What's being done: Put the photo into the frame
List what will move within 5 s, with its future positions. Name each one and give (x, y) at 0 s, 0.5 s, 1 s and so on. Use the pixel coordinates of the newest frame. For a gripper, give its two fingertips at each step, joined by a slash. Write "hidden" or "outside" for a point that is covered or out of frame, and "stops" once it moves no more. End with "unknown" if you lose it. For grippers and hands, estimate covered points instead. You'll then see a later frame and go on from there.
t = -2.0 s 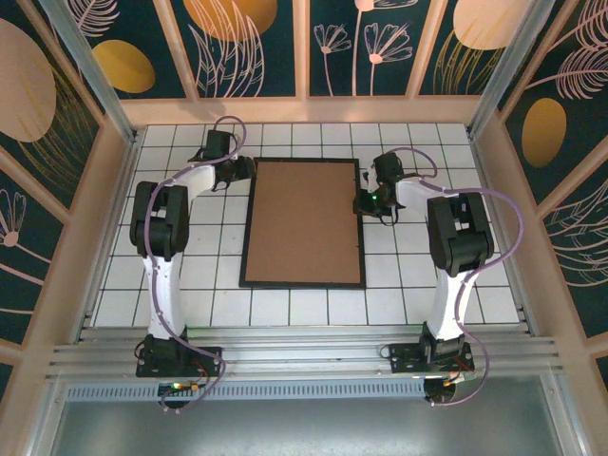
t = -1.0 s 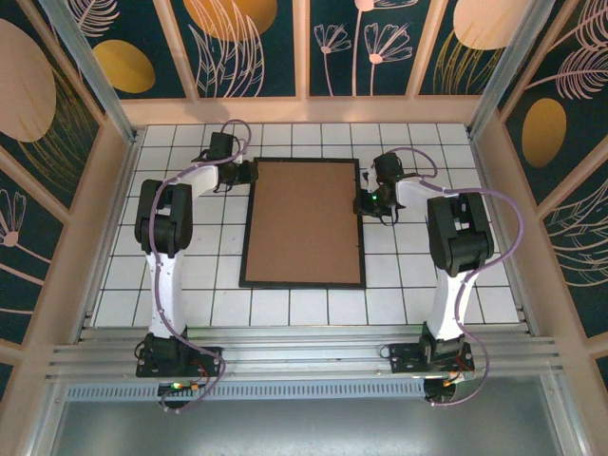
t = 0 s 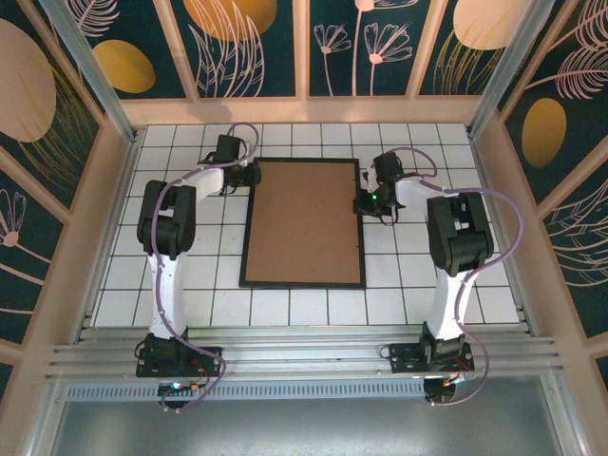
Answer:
robot's left gripper: (250, 178)/(258, 178) (247, 177)/(259, 178) (232, 178)/(246, 175) (238, 189)/(246, 187) (242, 204)/(249, 202) (243, 208)/(250, 206) (247, 210)/(253, 208) (246, 209)/(253, 208) (245, 211)/(251, 209) stops

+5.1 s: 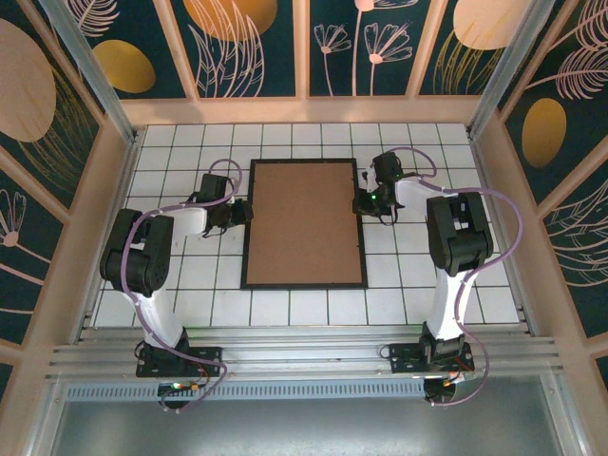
black picture frame: (304, 221) (305, 221) (305, 220) (305, 220) (305, 220) (305, 220) (305, 220) (305, 220) (305, 220) (314, 219) (322, 223)
robot's left gripper: (245, 215)/(251, 213) (247, 214)/(256, 213) (233, 219)/(246, 216) (236, 250)/(244, 248) (239, 252)/(246, 250) (242, 250)/(249, 248) (242, 250)/(253, 249) (240, 248)/(255, 247) (242, 240)/(259, 235) (285, 267)/(301, 268) (243, 204)/(266, 201)
robot's right gripper: (355, 211)/(361, 211) (356, 210)/(361, 211) (356, 210)/(361, 210) (356, 210)/(361, 210) (356, 210)/(361, 210) (356, 210)/(361, 210) (356, 210)/(361, 210) (356, 209)/(361, 210) (347, 206)/(362, 209) (341, 174)/(355, 179) (362, 183)/(386, 189)

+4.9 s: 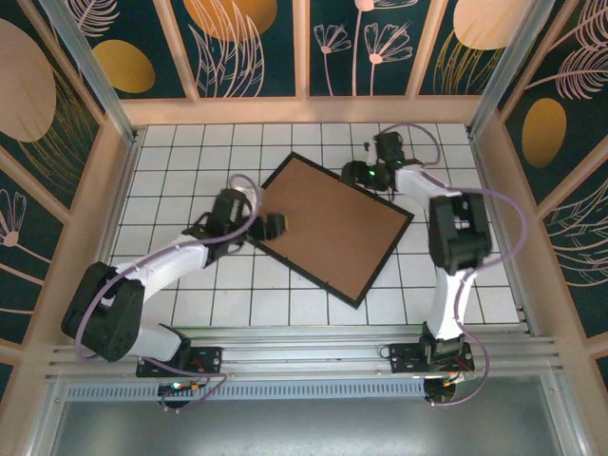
black picture frame: (322, 223) (322, 223) (319, 232) (312, 238) stops
robot's left gripper: (262, 221)/(284, 222) (249, 183)/(271, 183) (246, 216)/(254, 216) (234, 235)/(239, 234) stops
robot's right gripper: (345, 176)/(365, 180) (390, 227)/(415, 238) (379, 217)/(398, 227) (378, 213)/(394, 221) (389, 218)/(396, 221) (386, 220)/(393, 223) (382, 222)/(390, 224) (387, 224)/(399, 227) (386, 249)/(394, 252) (385, 253)/(392, 256) (378, 252)/(387, 254)

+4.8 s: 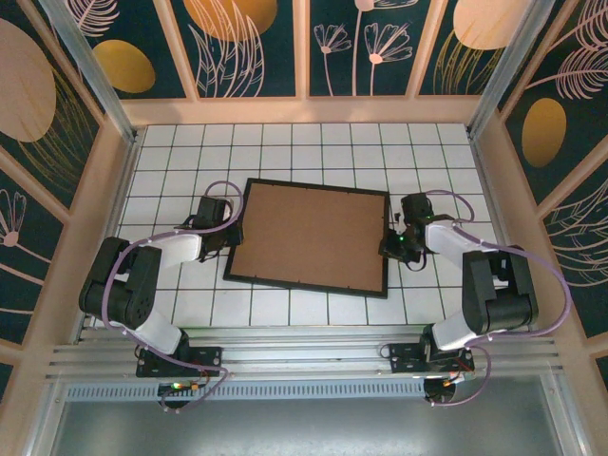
robot's left gripper: (235, 233)/(239, 232) (232, 233)/(237, 232) (233, 234)/(238, 233) (231, 239)/(244, 236) (227, 207)/(237, 205) (232, 212)/(240, 211) (234, 210)/(243, 209) (238, 207)/(248, 206) (240, 203)/(253, 204) (230, 212)/(246, 211) (229, 249)/(238, 247)
robot's right gripper: (381, 253)/(389, 255) (375, 252)/(387, 254) (379, 235)/(396, 240) (383, 230)/(390, 232) (385, 229)/(390, 230) stops

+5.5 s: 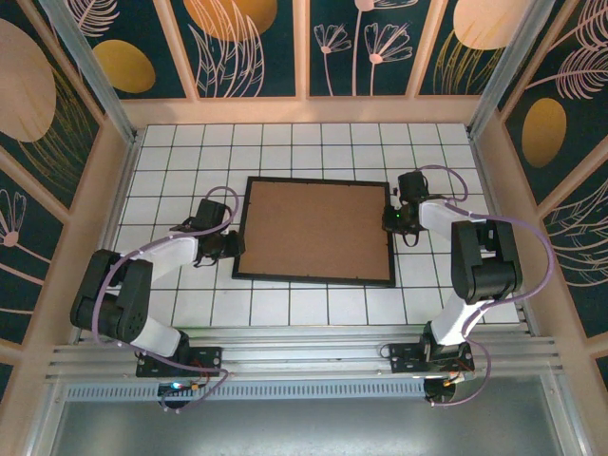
black picture frame: (316, 229) (318, 227) (306, 226) (299, 226) (295, 222) (286, 215) (278, 212) (270, 207) (275, 182) (289, 146) (311, 200)
robot's left gripper: (233, 248)/(242, 246) (237, 245)/(250, 245) (268, 215)/(289, 222) (326, 261)/(331, 282) (329, 271)/(329, 273) (326, 252)/(328, 257) (314, 242)/(322, 265) (304, 233)/(305, 238) (288, 134)/(294, 139) (242, 110)/(246, 108) (263, 166)/(264, 162)
robot's right gripper: (387, 225)/(391, 226) (388, 224)/(392, 224) (364, 217)/(375, 221) (373, 227)/(387, 232) (366, 238)/(382, 245) (356, 237)/(364, 244) (356, 233)/(359, 236) (354, 221)/(359, 228) (406, 135)/(417, 139) (388, 151)/(402, 155) (375, 175)/(390, 180)

